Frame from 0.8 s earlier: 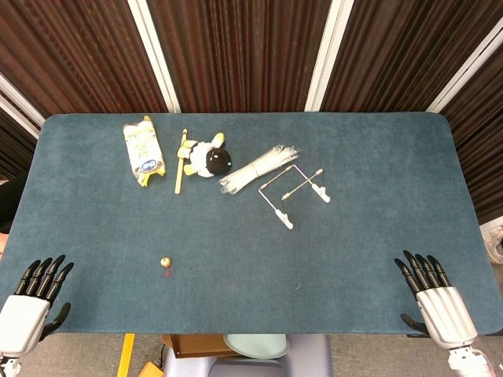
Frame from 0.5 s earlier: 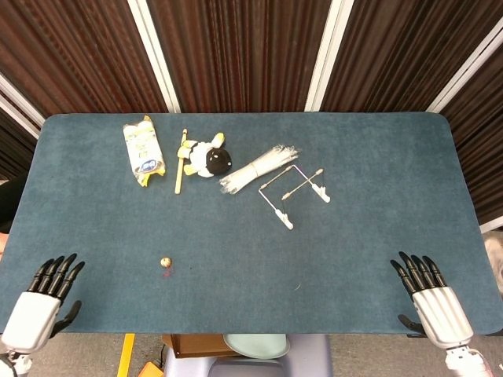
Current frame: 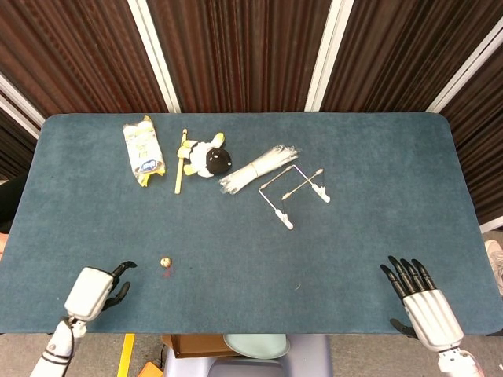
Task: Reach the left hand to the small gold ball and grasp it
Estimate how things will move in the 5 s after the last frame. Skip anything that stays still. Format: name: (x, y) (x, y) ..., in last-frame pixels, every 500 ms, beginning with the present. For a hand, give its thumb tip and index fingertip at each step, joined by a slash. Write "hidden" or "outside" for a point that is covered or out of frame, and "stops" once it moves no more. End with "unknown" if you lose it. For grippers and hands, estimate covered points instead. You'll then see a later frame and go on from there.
left hand: (128, 283)/(136, 265) (146, 265)/(151, 258) (156, 265)/(160, 258) (163, 264)/(166, 259) (163, 263)/(165, 260) stops

